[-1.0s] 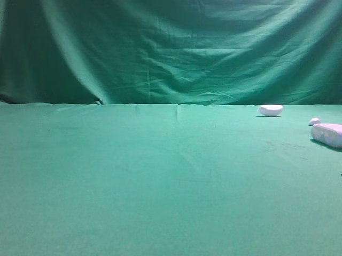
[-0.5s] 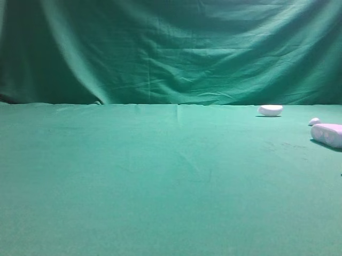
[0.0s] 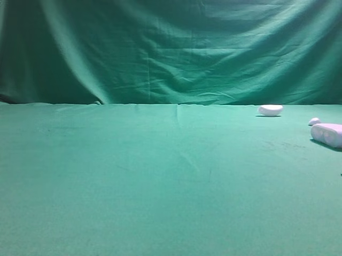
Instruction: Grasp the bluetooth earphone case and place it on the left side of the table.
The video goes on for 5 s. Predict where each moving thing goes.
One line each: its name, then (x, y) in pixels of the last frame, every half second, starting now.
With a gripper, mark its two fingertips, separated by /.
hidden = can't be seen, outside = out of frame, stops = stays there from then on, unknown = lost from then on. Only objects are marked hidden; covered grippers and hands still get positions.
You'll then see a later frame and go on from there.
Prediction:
white earphone case: (329, 135) (329, 135) (329, 135) (329, 135) (329, 135) (329, 135) (329, 135) (299, 116) (191, 50) (78, 79) (28, 121)
black robot gripper: outside outside outside outside outside outside (318, 141)/(341, 137) (292, 125)/(312, 121) (177, 54)/(205, 56) (61, 85)/(98, 86) (7, 126)/(56, 125)

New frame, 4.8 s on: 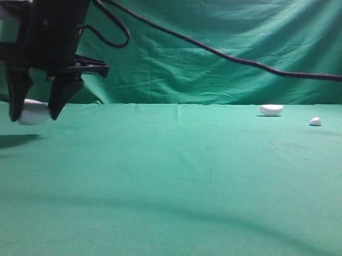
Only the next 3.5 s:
white earphone case: (33, 112) (24, 129) stops
black robot gripper: (14, 121)/(54, 119) (0, 131)/(58, 131) outside outside outside outside outside outside

